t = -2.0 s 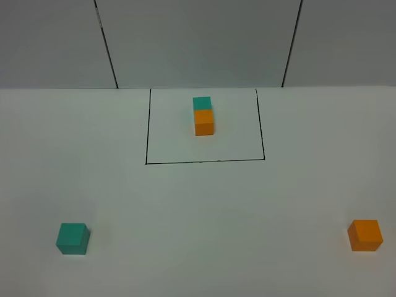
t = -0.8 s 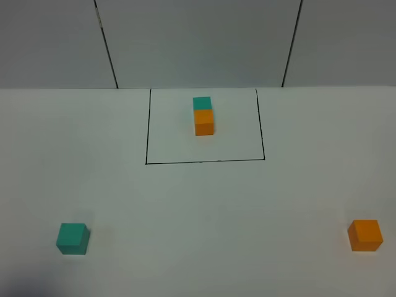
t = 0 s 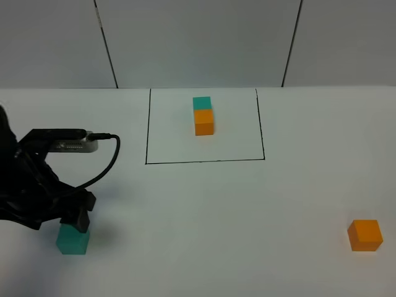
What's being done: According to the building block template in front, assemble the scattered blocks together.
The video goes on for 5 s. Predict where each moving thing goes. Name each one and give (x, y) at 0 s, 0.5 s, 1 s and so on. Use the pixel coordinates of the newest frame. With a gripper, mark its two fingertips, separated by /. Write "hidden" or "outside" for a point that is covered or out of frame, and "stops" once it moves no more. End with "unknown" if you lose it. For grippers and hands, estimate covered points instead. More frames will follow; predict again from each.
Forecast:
teal cube: (73, 239) (73, 239) (73, 239) (73, 239) (75, 234) (96, 203) (158, 175) (173, 191) (176, 194) stops
left gripper: (36, 228)/(84, 231) (32, 226)/(80, 228) (44, 239)/(90, 239) (53, 246)/(95, 247) (60, 244)/(88, 246) (84, 205)/(105, 218) (157, 175)/(157, 193) (173, 190)/(171, 211) (174, 194)/(171, 214) (175, 191)/(172, 213) (183, 181)/(181, 210)

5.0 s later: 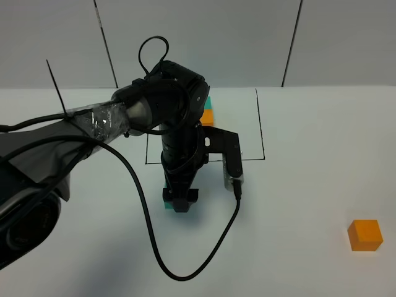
left gripper: (183, 181)/(181, 210) (160, 137)/(158, 158) (117, 101)/(112, 119) outside outside outside outside outside outside outside outside

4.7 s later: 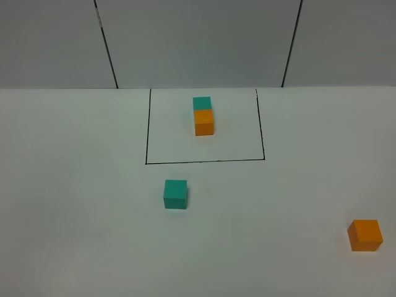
orange cube: (365, 235) (365, 235) (365, 235) (365, 235) (365, 235) (366, 234) (343, 220) (281, 186) (237, 185) (214, 194) (205, 195)
right gripper: outside outside (361, 230)/(395, 231) (352, 234)/(394, 233) (346, 238)/(393, 237) (349, 240)/(389, 239) (333, 224)/(357, 227) (280, 187)/(288, 202) (238, 183)/(240, 202) (217, 192)/(217, 212) (209, 194)/(208, 214)

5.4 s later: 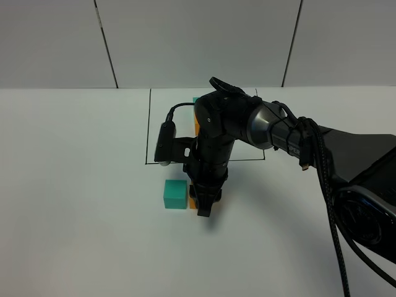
right gripper: (204, 194)/(204, 215) (202, 196)/(202, 216) (202, 196)/(203, 217) (202, 194)/(203, 217) (201, 177)/(200, 207) (221, 135)/(223, 158) (253, 110)/(264, 126) (259, 153)/(272, 174) (260, 153)/(274, 174) (245, 151)/(243, 173) (206, 167)/(203, 193)

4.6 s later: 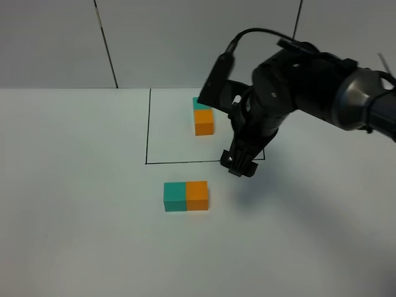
teal cube: (175, 197) (175, 197) (175, 197) (175, 197) hidden hidden hidden hidden (196, 179) stops
orange cube: (197, 196) (197, 196) (197, 196) (197, 196) (200, 190) (203, 184) (204, 187) (201, 193) (198, 196) stops
right gripper: (241, 152)/(235, 174) (197, 171)/(195, 198) (189, 183)/(186, 212) (186, 196)/(184, 218) (188, 190)/(197, 202) (190, 183)/(211, 186) (191, 184)/(216, 184) (185, 190)/(216, 190) (175, 193)/(217, 193) (168, 183)/(222, 180) (188, 145)/(246, 129)

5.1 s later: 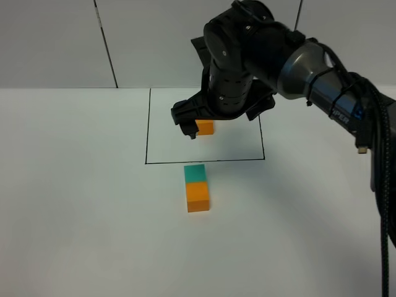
right gripper: (192, 138)/(250, 119) (276, 103)/(334, 94) (325, 82)/(384, 78) outside outside outside outside outside outside outside outside

